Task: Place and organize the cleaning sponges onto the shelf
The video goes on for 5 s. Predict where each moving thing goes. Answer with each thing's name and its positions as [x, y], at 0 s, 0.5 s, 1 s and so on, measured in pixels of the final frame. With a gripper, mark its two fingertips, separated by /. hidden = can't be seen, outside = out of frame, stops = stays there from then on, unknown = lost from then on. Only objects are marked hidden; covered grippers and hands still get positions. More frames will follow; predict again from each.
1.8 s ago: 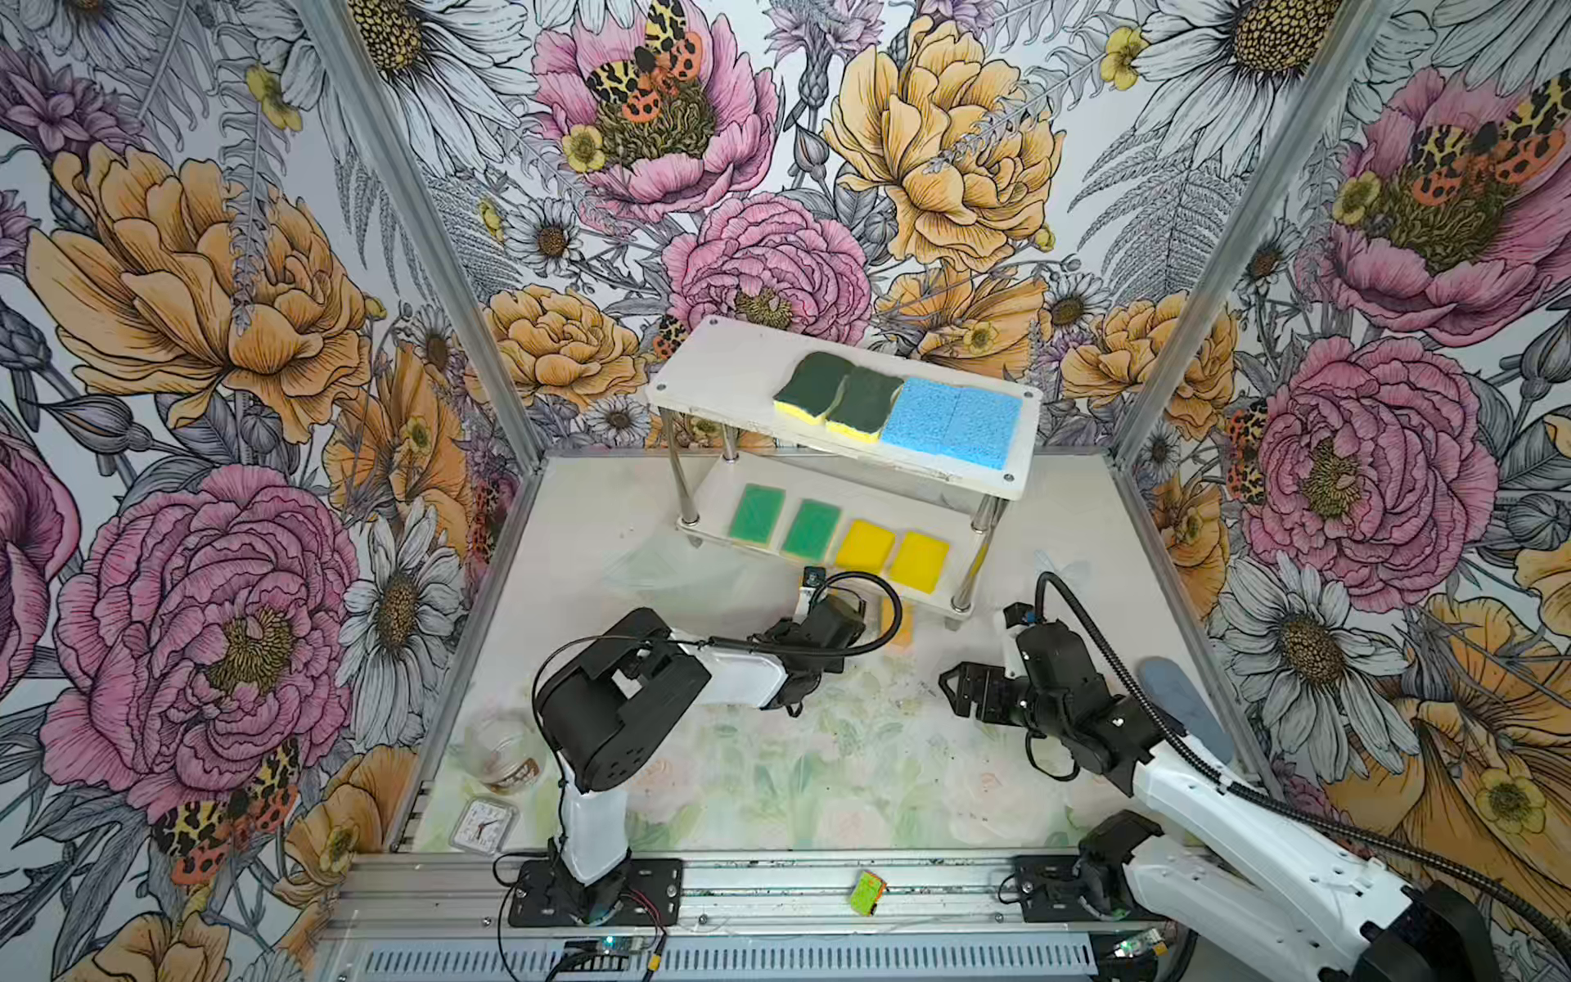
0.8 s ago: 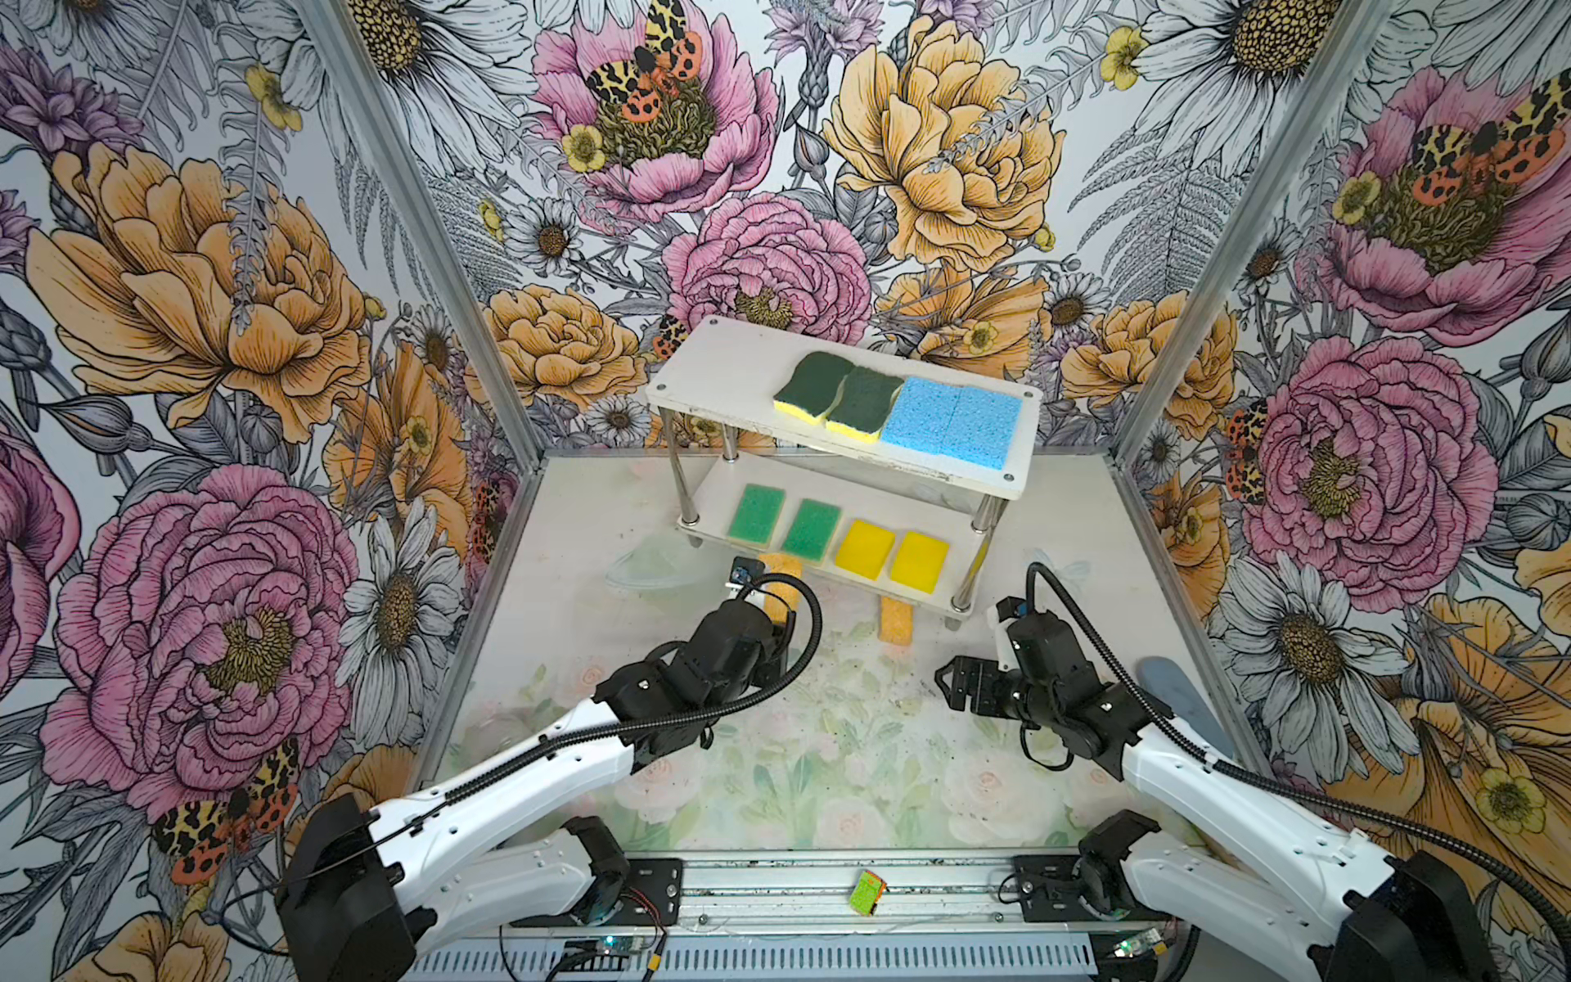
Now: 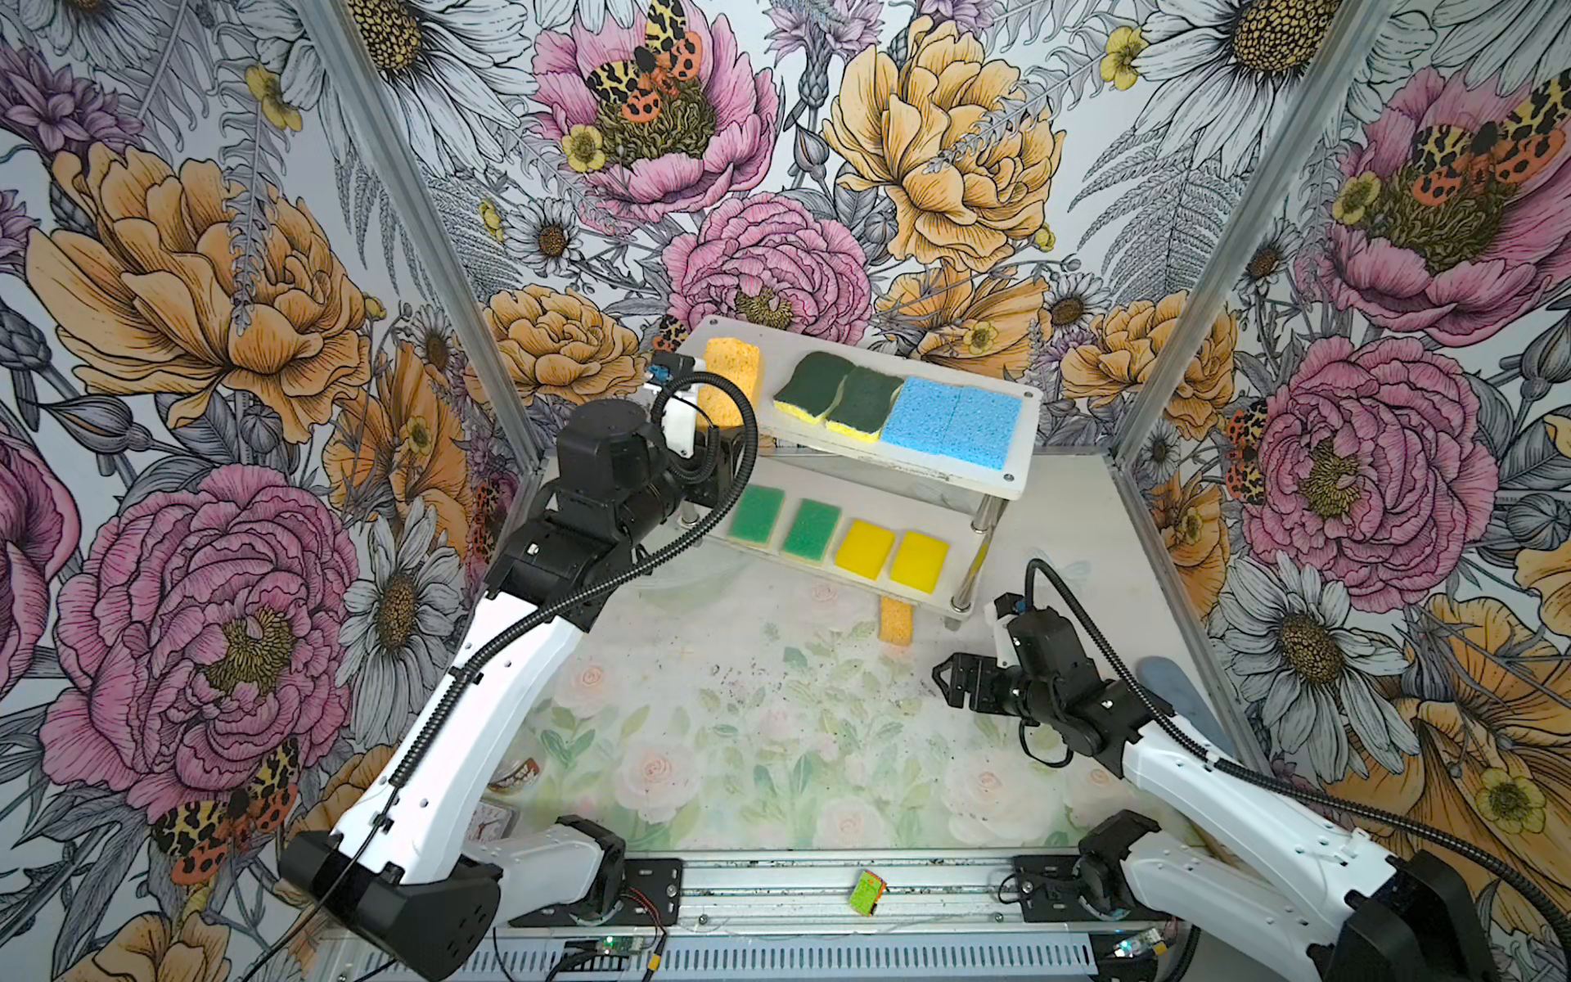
orange sponge: [727, 381] [729, 329] [744, 336] [749, 346] [754, 351] [760, 357] [763, 360] [773, 369] stops
left gripper: [700, 408]/[749, 425] [702, 356]/[749, 371] [717, 356]/[761, 371] [722, 361]/[766, 376] [725, 366]/[769, 381] [730, 370]/[773, 385] [731, 371]/[773, 385] [743, 375]/[787, 389] [739, 385]/[789, 402] [731, 428]/[782, 445] [776, 573]/[816, 586]

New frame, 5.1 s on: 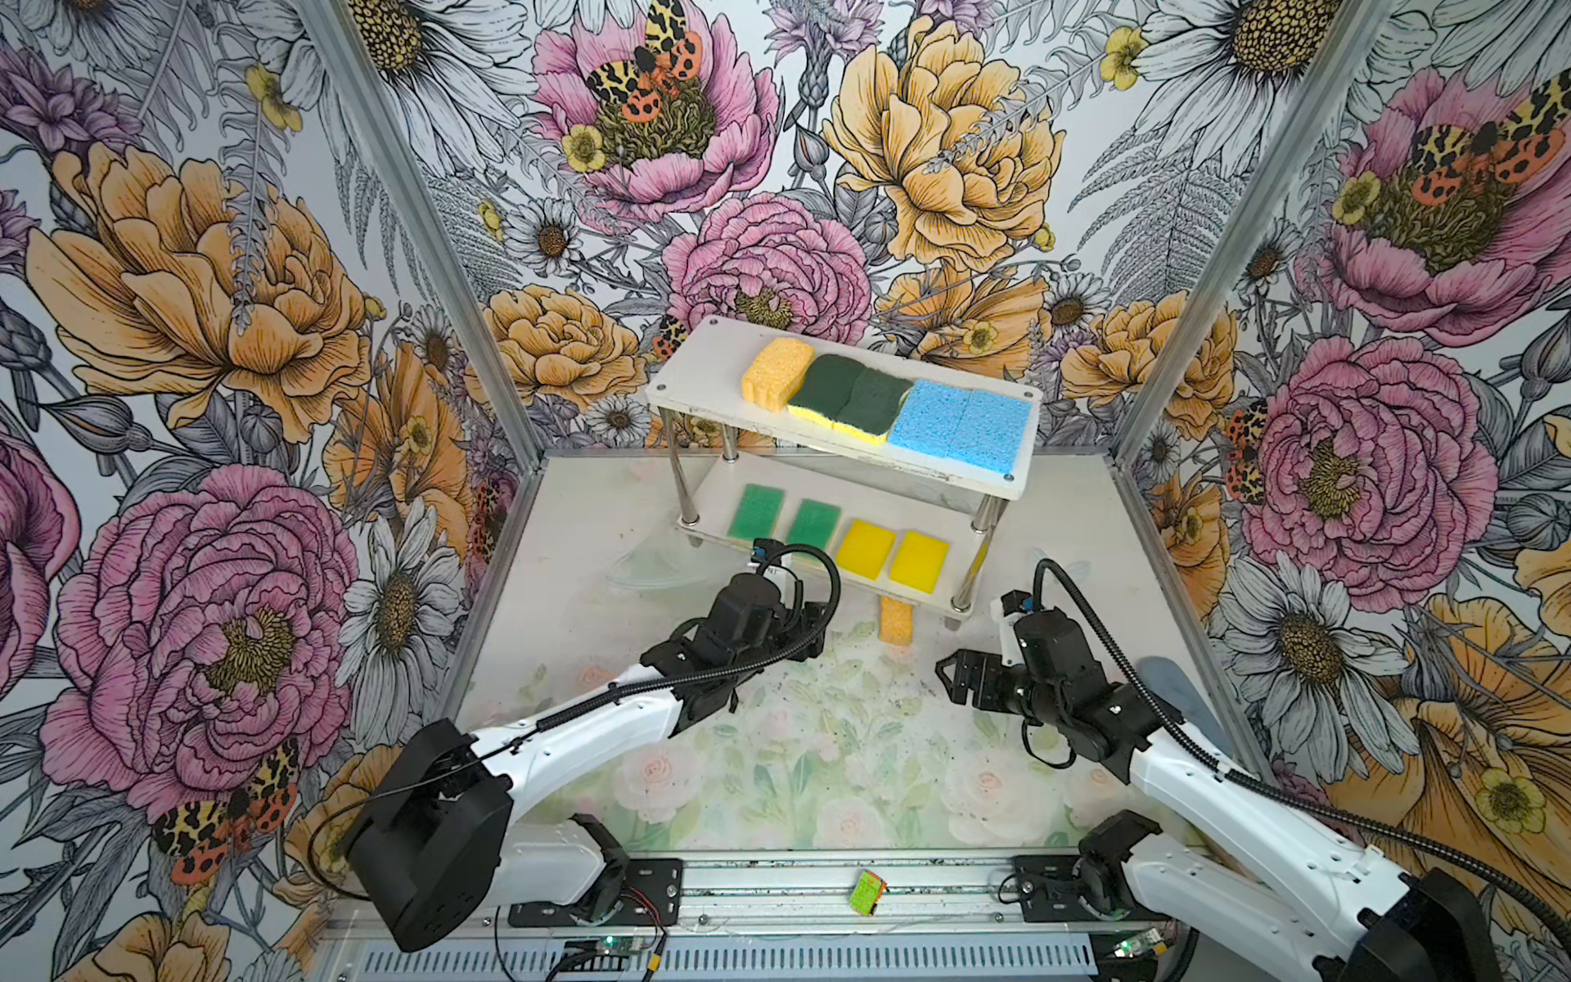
left gripper: [788, 606]/[825, 619] [837, 624]/[874, 636] [865, 620]/[911, 632] [876, 620]/[925, 632] [876, 621]/[925, 633] [891, 621]/[938, 633] [896, 614]/[940, 626] stops

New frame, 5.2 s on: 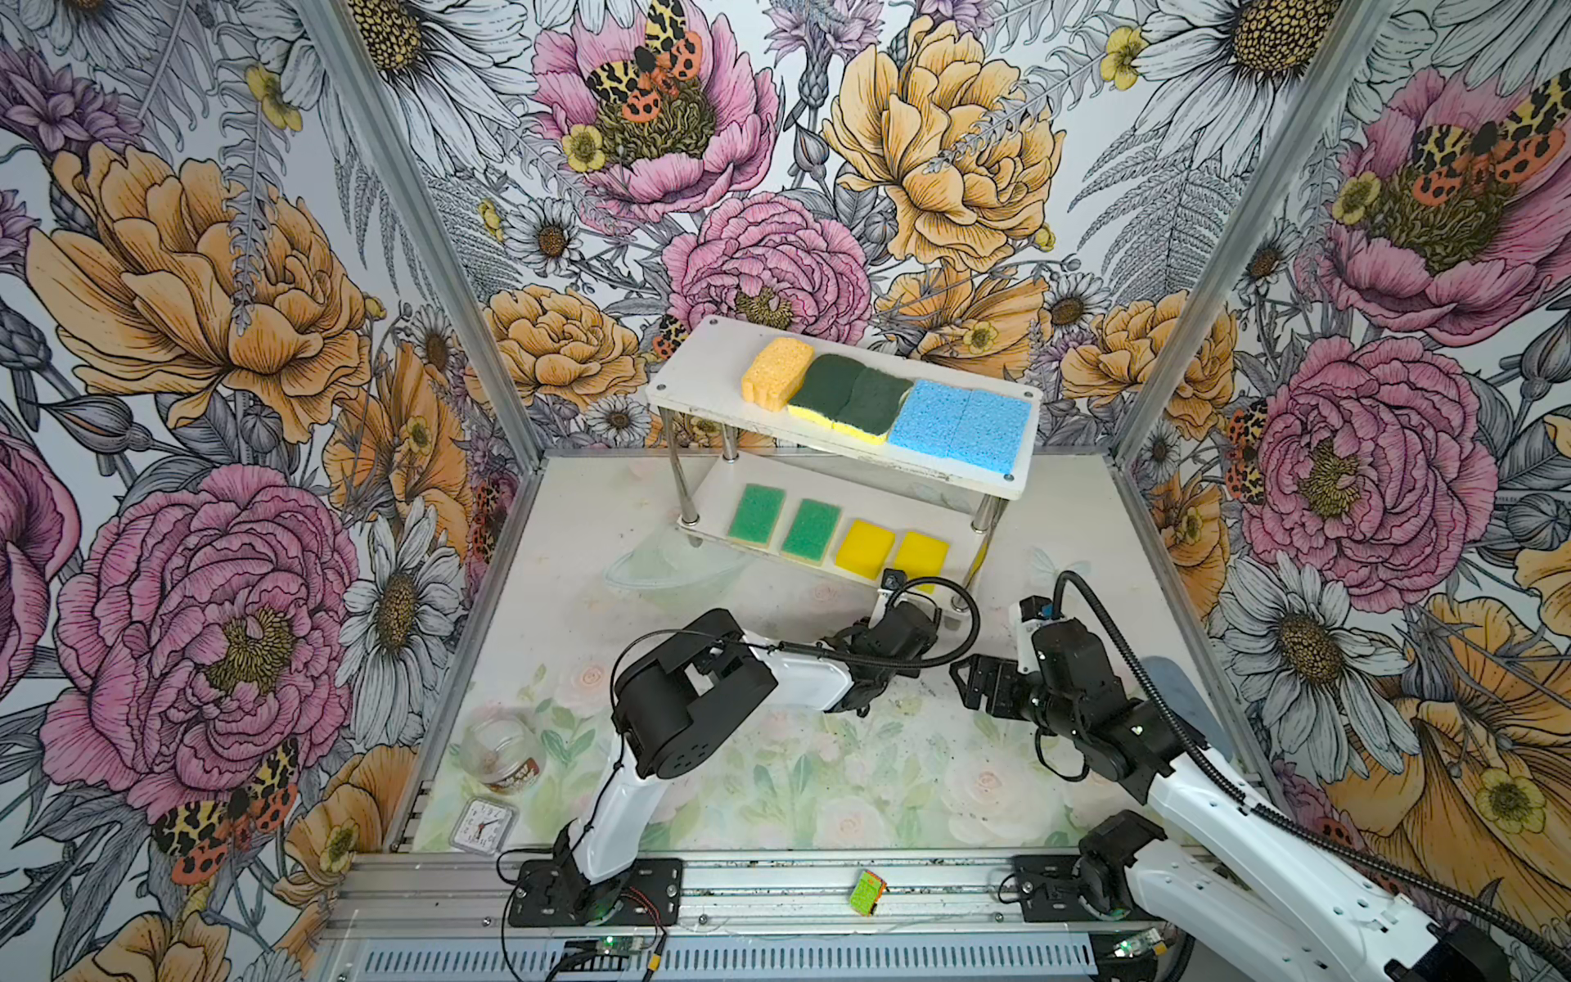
orange sponge: hidden hidden hidden [832, 609] [770, 495] [722, 395] [687, 315] [694, 324] [713, 337] [719, 344] [719, 351]
left gripper: [903, 606]/[940, 619] [896, 611]/[933, 624] [860, 633]/[896, 646] [813, 619]/[849, 633] [744, 515]/[787, 533] [693, 422]/[740, 441] [657, 344]/[705, 361] [665, 346]/[707, 363] [684, 354]/[723, 372] [691, 360]/[732, 377] [691, 365]/[735, 382]

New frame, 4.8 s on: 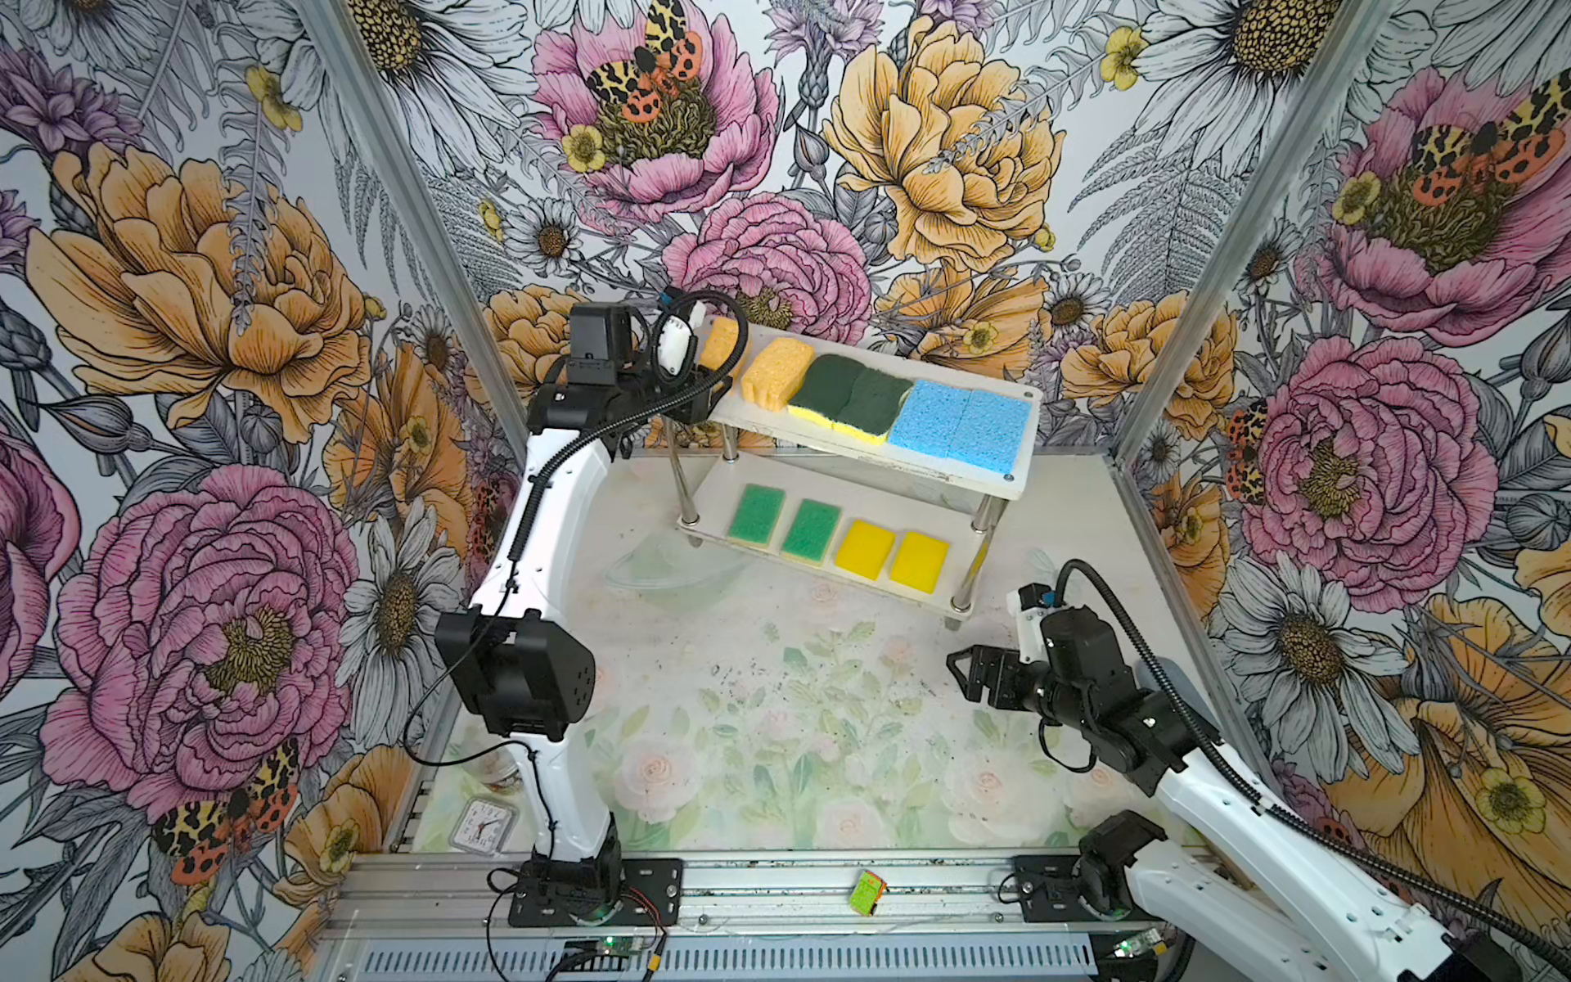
left gripper: [692, 363]/[734, 381] [689, 366]/[736, 383] [685, 366]/[734, 385] [658, 410]/[707, 425] [658, 513]/[702, 518] [660, 546]/[700, 545] [652, 564]/[688, 560] [633, 577]/[665, 572] [626, 577]/[658, 572] [624, 574]/[655, 570] [646, 577]/[678, 574]
right gripper: [947, 658]/[962, 695] [947, 658]/[963, 695] [947, 658]/[965, 695] [952, 651]/[972, 692] [970, 614]/[992, 663] [1006, 593]/[1016, 644] [1016, 593]/[1013, 641] [1024, 584]/[1019, 629] [1019, 579]/[1011, 624] stops

